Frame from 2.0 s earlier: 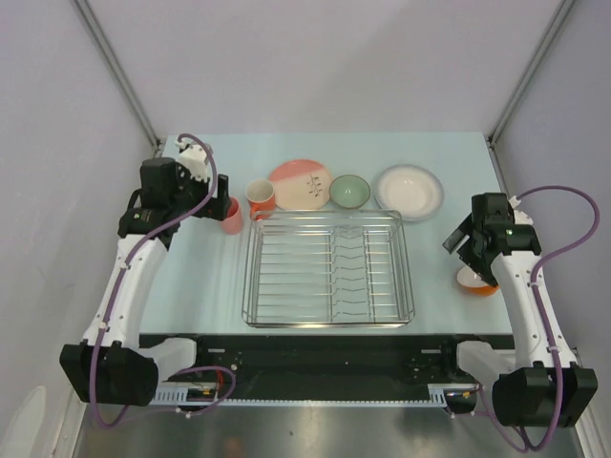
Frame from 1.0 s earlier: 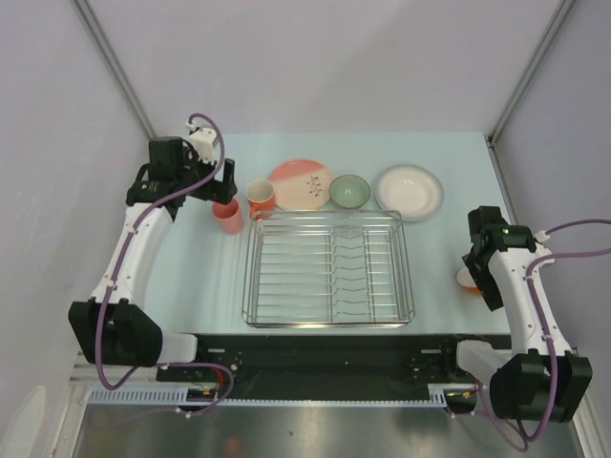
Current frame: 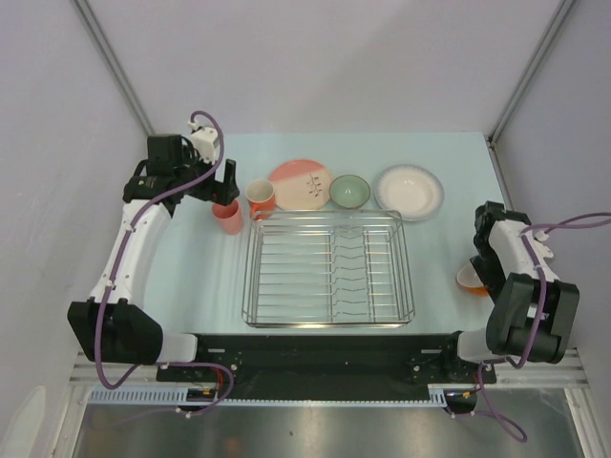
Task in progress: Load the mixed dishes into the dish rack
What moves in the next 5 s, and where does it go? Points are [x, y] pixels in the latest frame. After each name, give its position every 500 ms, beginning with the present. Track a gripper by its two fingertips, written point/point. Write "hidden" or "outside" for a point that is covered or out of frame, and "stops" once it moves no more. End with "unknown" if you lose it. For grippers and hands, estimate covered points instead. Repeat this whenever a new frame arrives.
orange bowl with white inside: [477, 281] [471, 266] [443, 217] [385, 229] [380, 236] [380, 243] [381, 248] stops
robot's left gripper: [208, 181]/[238, 192] [208, 184]/[238, 194] [212, 193]/[241, 202] stops
robot's right gripper: [486, 281]/[501, 307] [491, 293]/[492, 294] [471, 238]/[473, 239] [406, 219]/[408, 219] [409, 219]/[411, 218] [398, 235]/[400, 235] [381, 247]/[401, 238] [370, 207]/[397, 202] [375, 175]/[397, 179] [361, 189]/[378, 192] [357, 198]/[370, 201]

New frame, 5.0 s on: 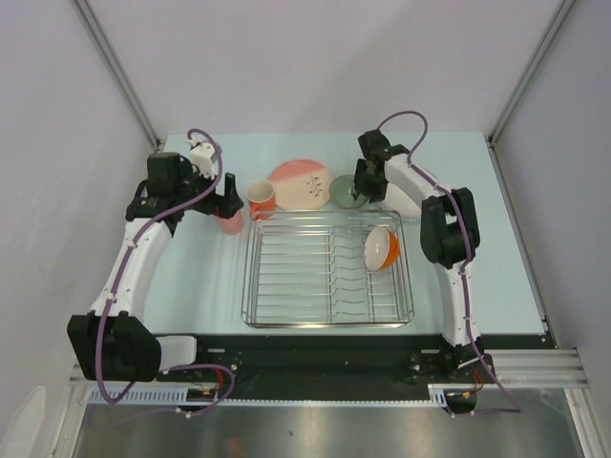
green bowl: [349, 192] [343, 191] [362, 178] [364, 213] [368, 251] [360, 210] [384, 200] [385, 250] [380, 269] [387, 282] [387, 267]
robot's left gripper: [213, 194]/[242, 203] [214, 196]/[242, 205] [215, 201]/[243, 209] [215, 200]/[243, 209] [214, 200]/[242, 208] [215, 200]/[243, 209] [214, 198]/[242, 207] [214, 197]/[242, 205] [219, 191]/[247, 199] [237, 169]/[262, 177] [237, 172]/[262, 179]
robot's right gripper: [357, 199]/[370, 201] [358, 199]/[360, 200] [381, 185]/[383, 185] [388, 197]/[391, 197] [392, 250]/[395, 250] [399, 231]/[402, 231] [427, 165]/[430, 165] [403, 247]/[406, 246] [396, 274]/[398, 273] [408, 275]/[411, 274] [406, 285]/[409, 284]

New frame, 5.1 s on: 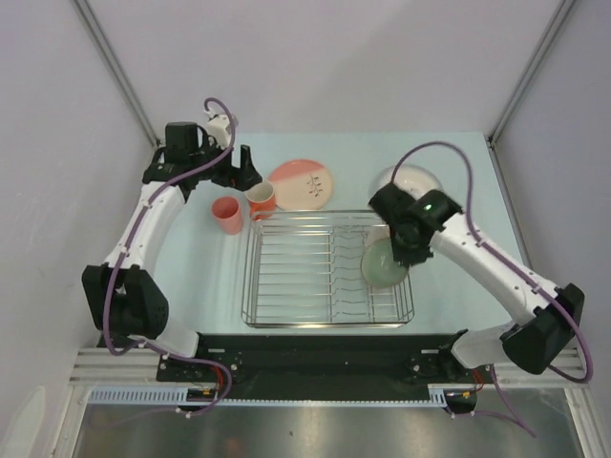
green bowl: [386, 262] [375, 187] [362, 176] [380, 220] [398, 252] [394, 254] [389, 258] [372, 269] [351, 272] [351, 272] [355, 269]
robot's left gripper: [236, 170]/[261, 178] [228, 166]/[254, 176] [222, 166]/[250, 176] [221, 166]/[249, 176] [221, 167]/[249, 176] [219, 169]/[248, 178] [278, 155]/[301, 168] [288, 179]/[307, 193] [279, 182]/[299, 200] [273, 184]/[294, 203] [275, 167]/[296, 191]
robot's right gripper: [408, 264]/[411, 263] [394, 186]/[396, 186] [369, 179]/[371, 179] [401, 234]/[404, 233] [417, 247]/[420, 247] [416, 246]/[418, 244] [410, 248]/[412, 247] [392, 257]/[394, 255] [368, 261]/[370, 259] [355, 271]/[374, 256] [368, 242]/[400, 226]

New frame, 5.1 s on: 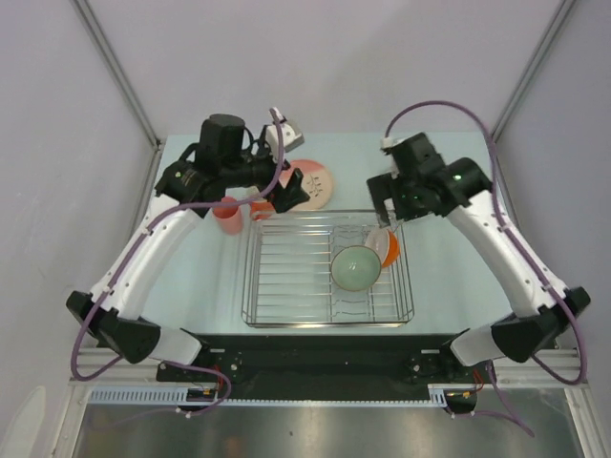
green bowl: [356, 268] [356, 268] [356, 268] [356, 268] [357, 265] [359, 258] [363, 246] [369, 245] [376, 256] [382, 268] [389, 281]
robot's left gripper: [291, 167]/[310, 196] [351, 226]/[364, 256] [366, 243]/[382, 273] [366, 257]/[383, 286] [368, 266]/[379, 283] [374, 274]/[376, 278] [375, 261]/[377, 263] [380, 236]/[381, 237] [412, 248]/[413, 248] [405, 259]/[406, 258] [402, 265]/[403, 264]
robot's right gripper: [382, 220]/[419, 209] [461, 175]/[503, 188] [459, 181]/[500, 195] [454, 184]/[495, 196] [456, 186]/[497, 198] [457, 188]/[499, 200] [455, 190]/[497, 201] stops

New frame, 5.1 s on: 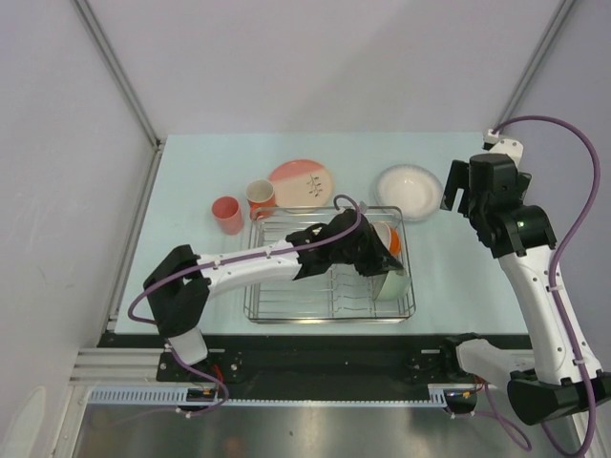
white plate: [409, 193] [409, 193] [409, 193] [409, 193] [409, 193] [406, 191] [403, 190] [403, 180] [376, 167] [353, 172] [360, 190]
robot's left gripper: [400, 267]/[401, 266] [384, 271]/[403, 257] [382, 259]/[406, 243] [351, 198]/[376, 189] [256, 163]/[281, 160] [236, 172]/[260, 170] [234, 184]/[257, 186] [229, 198]/[252, 203] [231, 211]/[251, 219] stops
robot's right gripper: [456, 195]/[498, 204] [455, 195]/[497, 204] [466, 195]/[506, 209] [450, 193]/[475, 216] [431, 199]/[447, 219] [422, 194]/[430, 208] [419, 201]/[422, 206] [422, 194]/[425, 197] [385, 138]/[390, 136] [376, 161]/[379, 157] [371, 173]/[372, 169]

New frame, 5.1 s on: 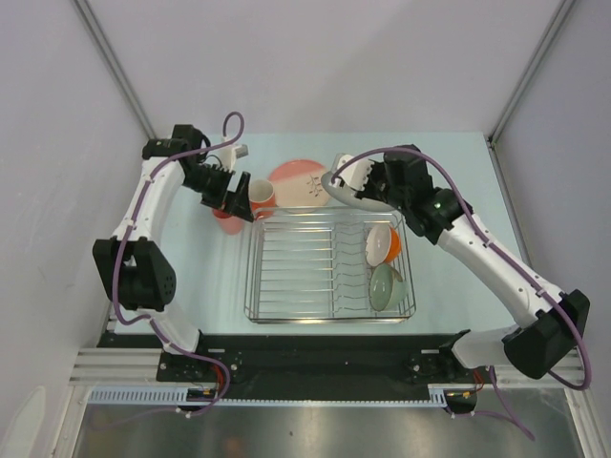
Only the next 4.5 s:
white plate: [361, 193] [359, 197] [356, 198] [351, 201] [349, 207] [352, 212] stops
robot's left gripper: [232, 212]/[253, 219] [234, 214]/[254, 220] [235, 214]/[255, 219] [236, 214]/[256, 219] [238, 214]/[257, 219] [240, 215]/[259, 220] [241, 216]/[259, 220] [239, 197]/[259, 202] [239, 129]/[263, 138] [254, 141]/[279, 142]
robot's right gripper: [371, 174]/[373, 170] [369, 179]/[371, 174] [368, 186]/[369, 182] [352, 187]/[352, 183] [351, 199]/[351, 194] [353, 210]/[353, 206] [349, 227]/[351, 193] [337, 170]/[366, 139] [363, 98]/[390, 102] [348, 146]/[368, 156]

